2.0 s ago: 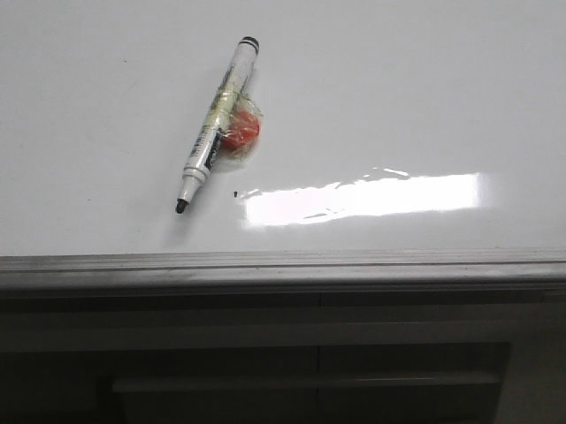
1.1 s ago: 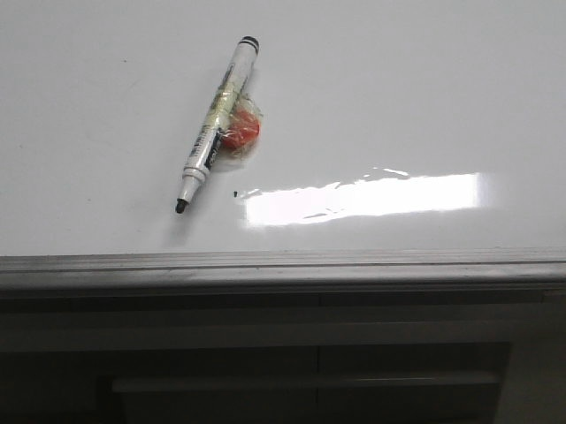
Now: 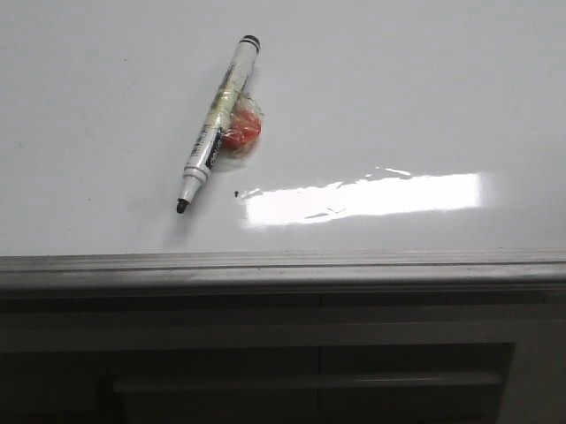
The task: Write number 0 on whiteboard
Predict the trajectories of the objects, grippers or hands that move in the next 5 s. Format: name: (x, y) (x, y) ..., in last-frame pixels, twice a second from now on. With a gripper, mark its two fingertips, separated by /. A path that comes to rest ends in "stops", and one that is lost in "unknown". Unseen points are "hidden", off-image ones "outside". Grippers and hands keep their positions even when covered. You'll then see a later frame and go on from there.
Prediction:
white marker with taped red magnet: (219, 125) (230, 123) (227, 123) (225, 124) (263, 93) (326, 42) (394, 1) (463, 2) (433, 11) (442, 19) (509, 26)
left gripper: outside outside (232, 108)/(164, 110) (238, 160)/(175, 157) (255, 170)/(206, 151) (278, 128)/(246, 89) (303, 91)/(287, 34) (326, 79)/(313, 12) (298, 97)/(289, 29) (281, 108)/(274, 40) outside
right gripper: outside outside outside outside outside outside outside outside outside (482, 47)/(473, 5) (538, 32)/(538, 6)

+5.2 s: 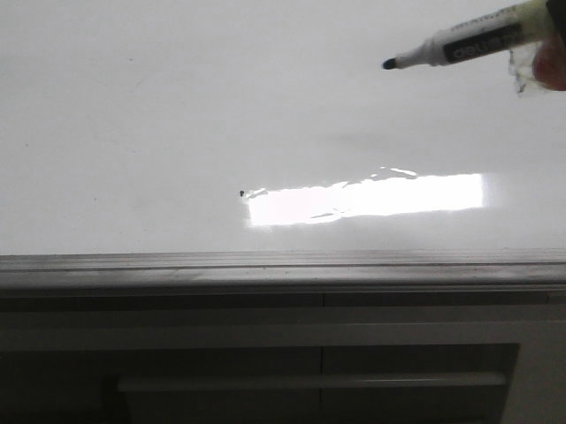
white marker with taped red magnet: (535, 28) (513, 28) (470, 46) (474, 83) (475, 88) (422, 121) (470, 140) (507, 111) (469, 0) (458, 1) (457, 2)
right gripper: (561, 26)/(564, 7) (501, 30)/(524, 34) (460, 50)/(502, 56) (463, 92)/(506, 94) (463, 98)/(506, 100) (397, 137)/(441, 136) (449, 157)/(485, 149) (506, 166)/(535, 152) outside outside (433, 11)/(476, 1)

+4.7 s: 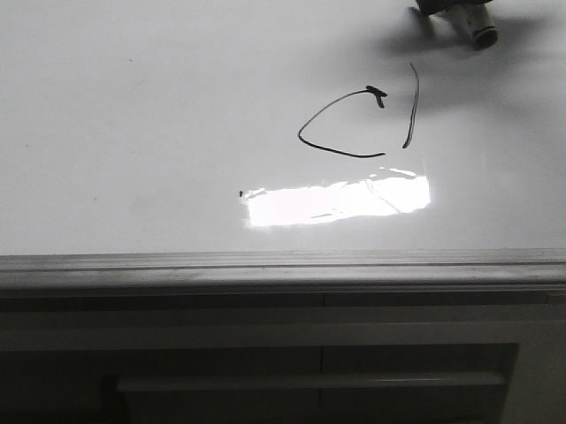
right gripper: (425, 11)/(467, 2) (439, 11)/(482, 0) outside outside outside outside outside outside outside outside outside

